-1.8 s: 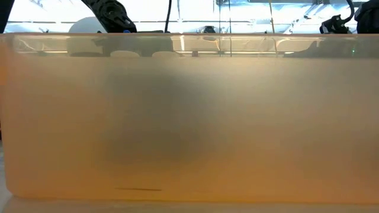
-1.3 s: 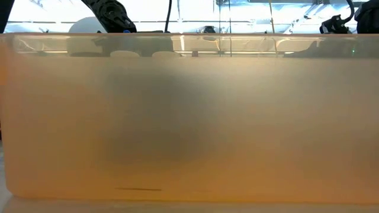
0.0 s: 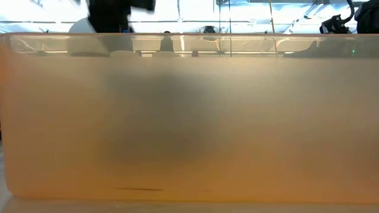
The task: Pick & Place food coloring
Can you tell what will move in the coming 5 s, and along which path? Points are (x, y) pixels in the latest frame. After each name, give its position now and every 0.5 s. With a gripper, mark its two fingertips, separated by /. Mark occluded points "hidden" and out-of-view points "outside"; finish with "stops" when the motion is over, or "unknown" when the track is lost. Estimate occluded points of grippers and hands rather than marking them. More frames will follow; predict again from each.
orange food coloring bottle: hidden (118, 11) (105, 4) (136, 110) (130, 122) (131, 158) (114, 170) (119, 169) stops
left gripper: (116, 78)/(128, 77) (111, 13)/(127, 11) (89, 4)/(113, 0) (121, 112)/(148, 109) (104, 110)/(145, 109) (89, 69)/(150, 81) (139, 7)/(148, 19) (159, 39)/(167, 52) (164, 85)/(173, 90) (167, 120)/(177, 120) (168, 132)/(179, 132)

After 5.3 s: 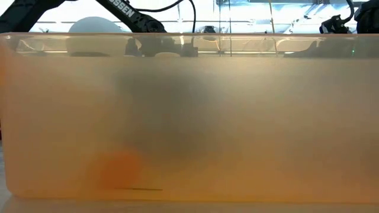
dark food coloring bottle: hidden hidden hidden (201, 1) (225, 15) (222, 85) (212, 127) hidden hidden hidden hidden
left gripper: (169, 133)/(179, 133) (169, 133)/(179, 133) (166, 86)/(175, 86) outside outside (219, 81)/(226, 82) (223, 115)/(193, 125) (221, 50)/(193, 38) (180, 40)/(175, 33) (177, 93)/(172, 90) (178, 112)/(173, 111)

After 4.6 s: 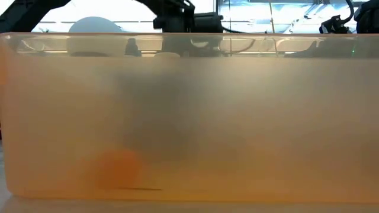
dark food coloring bottle: hidden hidden hidden hidden hidden (195, 62) (218, 60) (233, 86) (238, 118) (238, 141) hidden
left gripper: (176, 104)/(172, 102) (179, 114)/(173, 113) (181, 125)/(174, 124) (182, 131)/(175, 130) (186, 107)/(179, 106) (198, 57)/(191, 56) (221, 53)/(213, 51) (238, 80)/(228, 79) (244, 112)/(232, 111) (244, 130)/(229, 128) (244, 106)/(219, 105)

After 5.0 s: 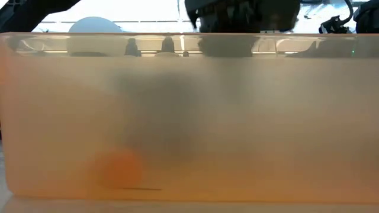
left gripper: (244, 106)/(219, 105) (199, 78)/(184, 77) (164, 77)/(160, 77) (135, 94)/(141, 94) (114, 109)/(127, 109) (119, 116)/(131, 116) (124, 123)/(135, 122) (130, 115)/(140, 113) (136, 83)/(145, 80) (143, 51)/(151, 47) (147, 28)/(161, 20)

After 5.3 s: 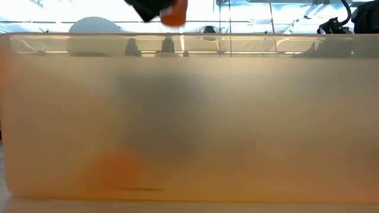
orange food coloring bottle: (175, 4) (182, 18) (189, 32) (196, 46) (202, 26) (196, 64) (191, 84) (199, 95) (206, 104) (226, 142) (230, 149)
left gripper: (148, 21)/(172, 9) (160, 33)/(179, 23) (172, 44)/(186, 36) (184, 56)/(193, 50) (192, 37)/(201, 29) (183, 80)/(193, 68) (177, 103)/(189, 90) (187, 110)/(197, 98) (193, 108)/(198, 100) (201, 102)/(184, 106) (186, 65)/(143, 73)

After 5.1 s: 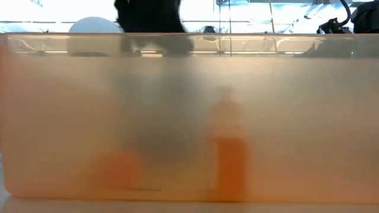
left gripper: (182, 56)/(133, 64) outside outside outside (107, 56)/(98, 54) stops

